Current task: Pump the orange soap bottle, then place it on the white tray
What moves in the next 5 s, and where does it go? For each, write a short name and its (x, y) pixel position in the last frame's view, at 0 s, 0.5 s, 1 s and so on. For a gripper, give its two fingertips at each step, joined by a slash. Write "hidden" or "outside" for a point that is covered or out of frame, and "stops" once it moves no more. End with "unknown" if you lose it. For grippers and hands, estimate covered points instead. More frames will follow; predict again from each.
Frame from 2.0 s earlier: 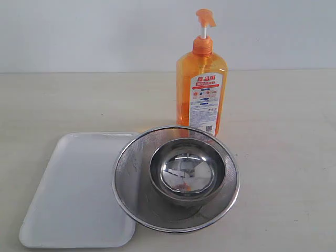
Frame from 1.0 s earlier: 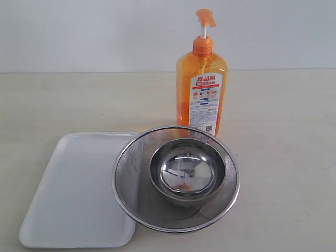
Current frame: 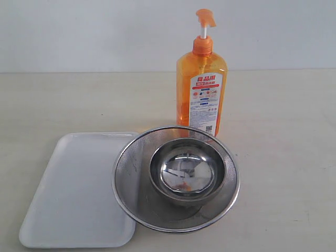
robot's right gripper: outside outside outside outside outside outside outside outside outside (300, 30)/(300, 30) (276, 48)/(276, 48)

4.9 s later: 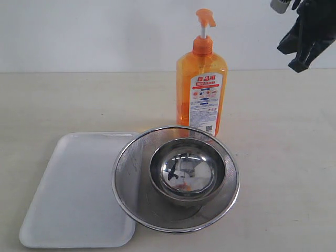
robot's right gripper: (279, 46)/(279, 46) (259, 59)/(259, 59) (275, 68)/(275, 68) (264, 94)/(264, 94) (262, 78)/(262, 78) (257, 74)/(257, 74) (249, 89)/(249, 89) (249, 89)/(249, 89) (244, 88)/(254, 72) (243, 85)/(255, 70) (214, 100)/(222, 77)

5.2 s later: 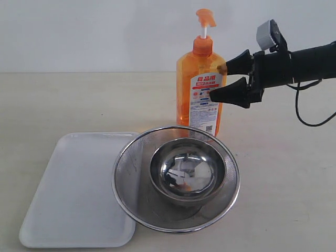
orange soap pump bottle: (202, 87) (201, 88) (200, 89) (200, 89) (200, 89) (199, 90) (196, 91) (195, 85) (208, 73) (227, 71) (247, 70)
robot's right gripper: (209, 94)/(217, 69) (192, 101)/(199, 73) (187, 103)/(193, 75) (187, 102)/(192, 76) (187, 102)/(192, 76) (187, 97)/(192, 79) (187, 97)/(191, 80) (187, 90)/(194, 75) (197, 72)/(212, 60) (210, 63)/(230, 55) (234, 68)/(258, 62)

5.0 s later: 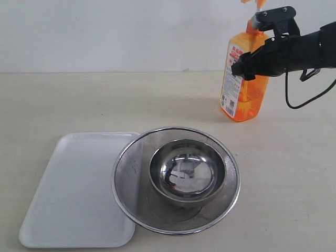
orange soap pump bottle: (247, 70) (269, 81) (279, 84) (291, 90) (304, 96) (310, 109) (315, 124) (313, 126) (294, 126) (289, 126) (283, 126)
robot's right gripper: (234, 68)/(258, 62) (254, 76)/(282, 70) (265, 76)/(296, 73) (283, 73)/(318, 73) (305, 81)/outside (299, 107)/(335, 107) (308, 109)/outside (305, 113)/outside (272, 115)/(316, 110) (258, 115)/(299, 111) (259, 115)/(300, 109)

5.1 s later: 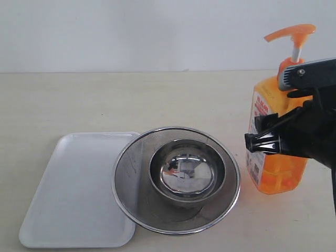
orange soap pump bottle: (282, 125) (288, 124) (288, 120) (273, 126) (265, 132) stops
robot's right gripper: (258, 117)/(299, 109) (256, 121)/(296, 104) (265, 115)/(307, 95) (248, 130)/(286, 112) (243, 129)/(280, 112) stops

